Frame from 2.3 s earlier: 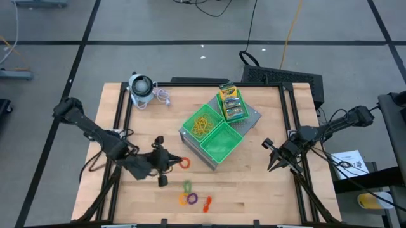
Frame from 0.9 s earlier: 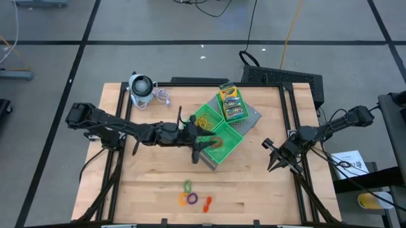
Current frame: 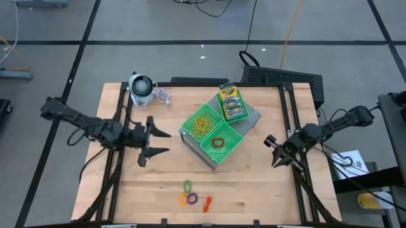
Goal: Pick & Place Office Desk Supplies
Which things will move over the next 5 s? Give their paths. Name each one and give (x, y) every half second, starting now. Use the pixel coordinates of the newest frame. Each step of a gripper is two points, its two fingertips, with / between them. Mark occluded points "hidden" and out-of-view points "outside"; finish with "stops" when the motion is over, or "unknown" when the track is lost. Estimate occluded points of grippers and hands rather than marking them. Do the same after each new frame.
orange-red coil hair tie: (207, 204) (207, 204) (207, 204) (207, 204) (207, 204) (205, 203) (201, 203) (198, 200) (198, 201) (198, 205) (198, 209)
robot's right gripper: (272, 169)/(271, 168) (268, 153)/(267, 152) (241, 188)/(239, 184) (217, 215)/(213, 202) (211, 210)/(209, 199) (208, 204)/(207, 195) (205, 200)/(205, 195) (202, 195)/(202, 194) (198, 196)/(197, 187) (202, 202)/(199, 195) (202, 203)/(202, 203)

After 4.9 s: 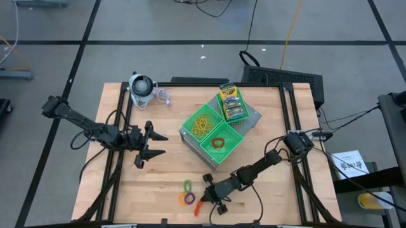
robot's left gripper: (168, 139)/(165, 151) (168, 139)/(165, 151) (168, 139)/(165, 151) (168, 139)/(165, 151) (178, 159)/(175, 172) (199, 195)/(196, 208) (202, 208)/(198, 219) (200, 210)/(198, 214) (201, 202)/(201, 202) (199, 191)/(199, 191) (193, 191)/(193, 195)
robot's right gripper: (202, 202)/(202, 201) (202, 204)/(202, 204) (222, 207)/(222, 207) (261, 191)/(261, 191) (264, 184)/(264, 184) (260, 178)/(260, 178) stops

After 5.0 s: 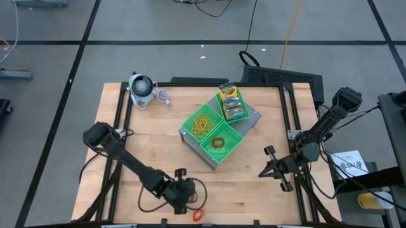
orange-red coil hair tie: (198, 215) (198, 215) (198, 215) (198, 215) (198, 215) (198, 215) (198, 215) (198, 215) (198, 212) (198, 209) (198, 205)
purple coil hair tie: hidden (191, 199) (192, 200) (194, 194) (208, 171) (219, 144) (222, 145) stops
robot's left gripper: (193, 191)/(193, 195) (188, 192)/(189, 197) (189, 193)/(189, 196) (196, 193)/(196, 194) (213, 165)/(213, 166) (220, 138)/(220, 140) (222, 138)/(223, 143) (220, 158)/(218, 170) (203, 203)/(197, 215) (205, 207)/(201, 218) (198, 188)/(197, 198)

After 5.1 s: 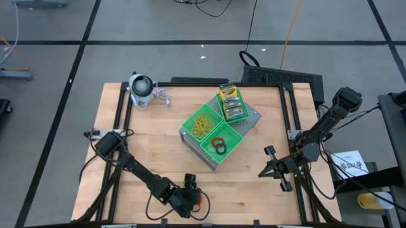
orange-red coil hair tie: (198, 204) (197, 205) (197, 199) (203, 188) (216, 160) (220, 143) (223, 142) (228, 144) (232, 142) stops
robot's left gripper: (198, 188)/(197, 198) (198, 192)/(197, 198) (200, 191)/(200, 192) (208, 184)/(208, 185) (221, 156)/(221, 157) (223, 134)/(224, 137) (221, 132)/(224, 138) (220, 131)/(224, 142) (197, 161)/(196, 175) (188, 176)/(189, 188) (185, 174)/(187, 184)

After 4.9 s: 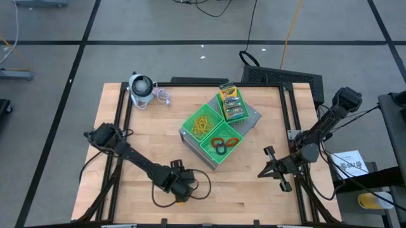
green coil hair tie: hidden hidden hidden (192, 182) (204, 184) (214, 174) (222, 149) (221, 143) stops
robot's left gripper: (185, 175)/(187, 185) (185, 175)/(187, 184) (186, 178)/(187, 179) (190, 175)/(190, 176) (202, 178)/(202, 178) (215, 170)/(215, 171) (219, 150)/(219, 151) (220, 136)/(220, 137) (219, 135)/(221, 138) (212, 140)/(214, 154) (185, 181)/(184, 193)

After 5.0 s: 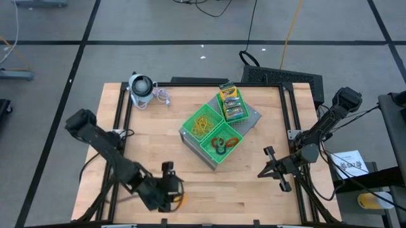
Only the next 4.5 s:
yellow coil hair tie: (180, 198) (181, 199) (183, 198) (183, 198) (184, 198) (196, 192) (210, 169) (218, 145) stops
robot's left gripper: (185, 181)/(184, 193) (182, 190)/(182, 199) (182, 188)/(183, 197) (182, 191)/(182, 195) (187, 189)/(187, 193) (199, 188)/(198, 192) (214, 170)/(214, 176) (221, 136)/(222, 141) (220, 129)/(223, 138) (211, 127)/(214, 145)

